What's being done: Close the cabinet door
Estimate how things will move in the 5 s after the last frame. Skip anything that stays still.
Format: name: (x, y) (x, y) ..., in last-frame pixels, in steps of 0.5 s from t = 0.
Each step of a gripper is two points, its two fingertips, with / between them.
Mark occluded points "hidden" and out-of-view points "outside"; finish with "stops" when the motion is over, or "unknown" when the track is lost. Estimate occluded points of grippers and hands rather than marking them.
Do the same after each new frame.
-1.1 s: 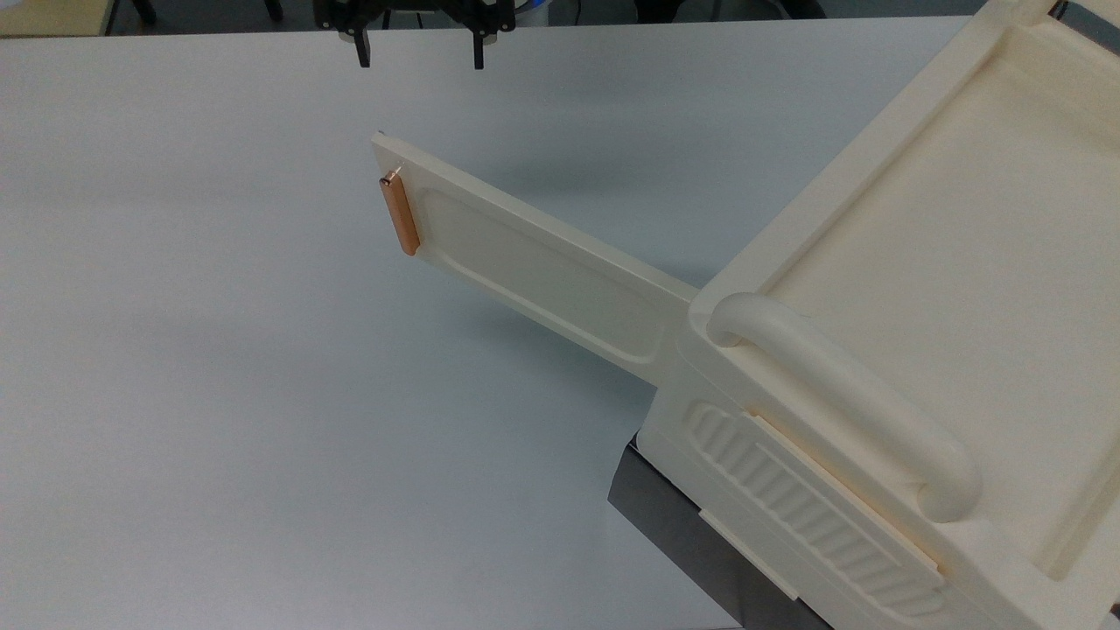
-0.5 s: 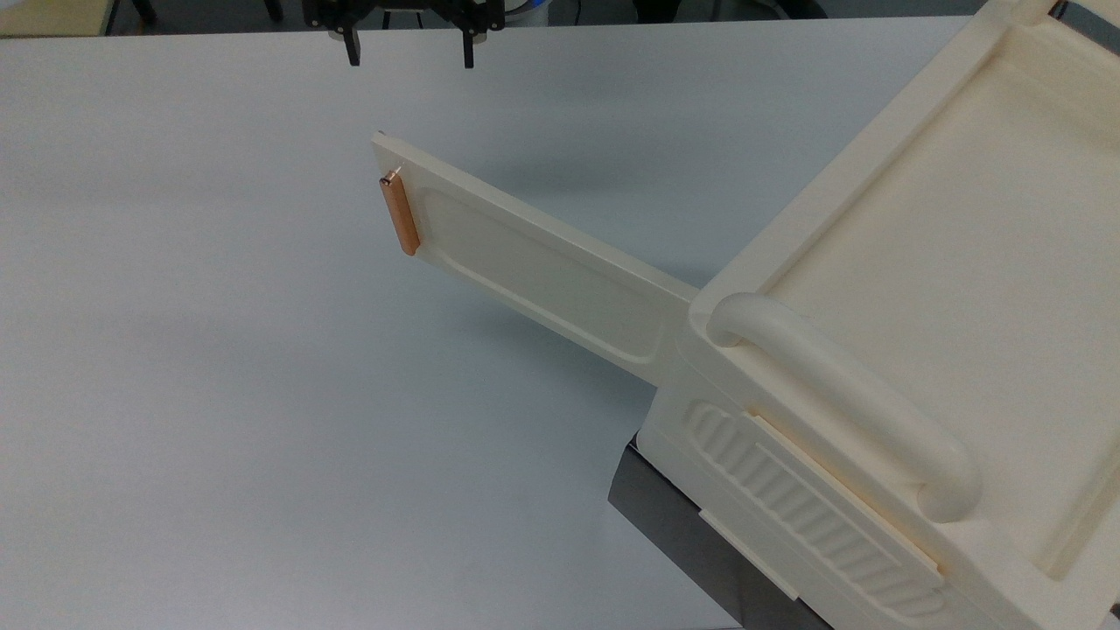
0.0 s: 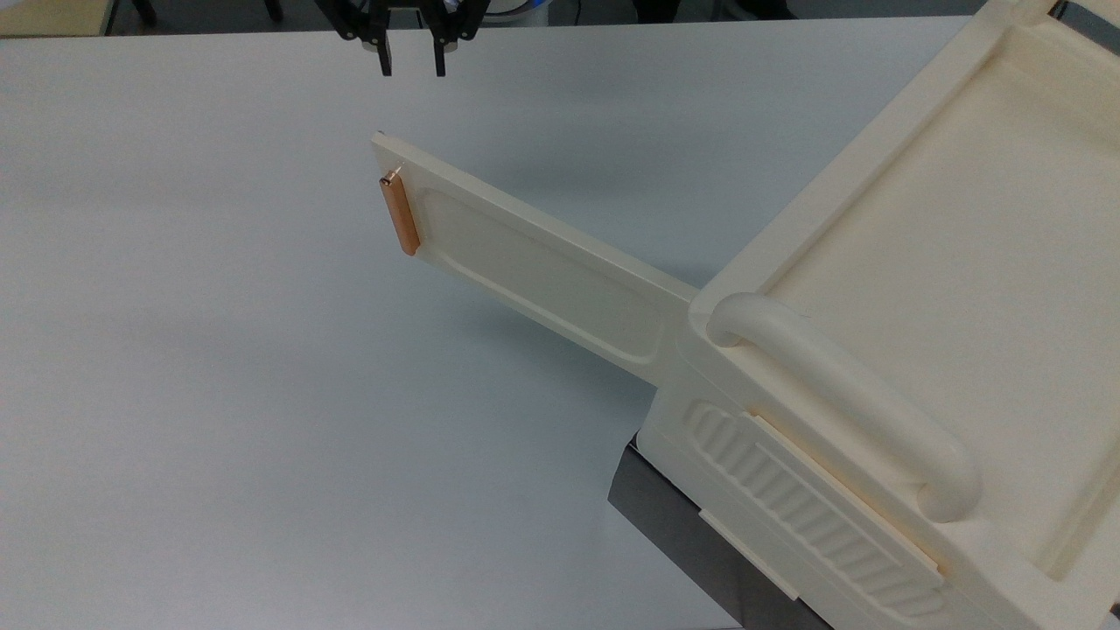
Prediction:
cream cabinet door with copper handle: (537, 264) (537, 264) (537, 264) (538, 264) (577, 244) (668, 201) (747, 209) (780, 222) (789, 228) stops
gripper: (389, 68)/(443, 68) (412, 70)/(413, 70) (383, 102)/(384, 102) (338, 173)/(339, 173) (426, 180)/(427, 180) (571, 97)/(572, 97) (708, 83)/(709, 83) (812, 131)/(813, 130) (811, 135)/(812, 135) (825, 163)/(826, 162) (821, 171)/(822, 170)

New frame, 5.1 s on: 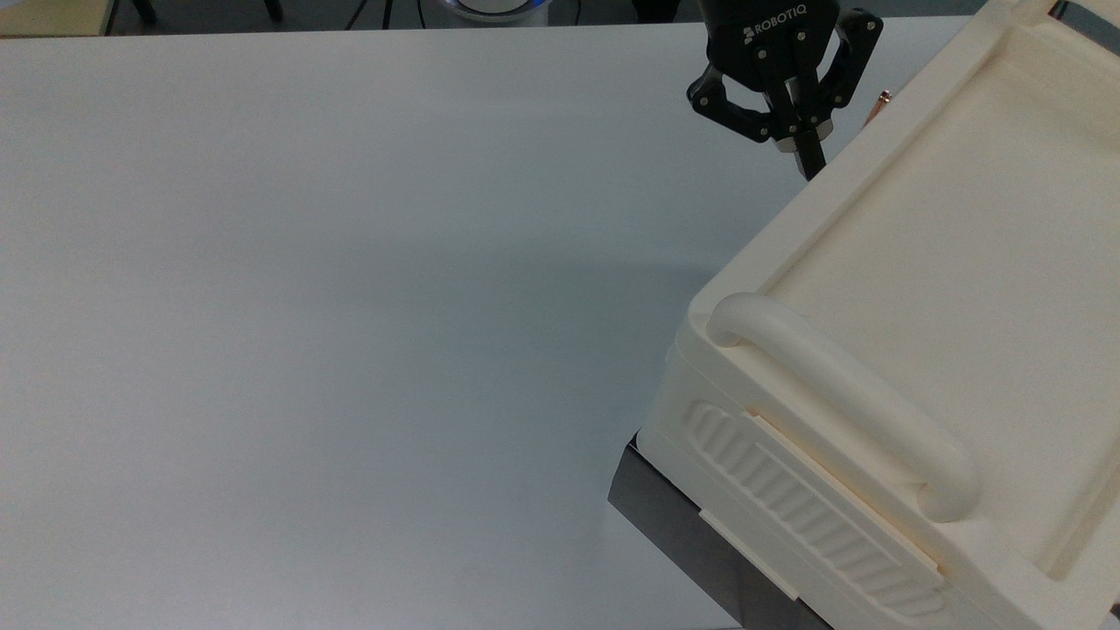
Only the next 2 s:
gripper: (819, 175)/(821, 174) (826, 181)/(827, 180) (812, 189)/(813, 188) (588, 199)/(589, 199) (422, 110)/(423, 110)

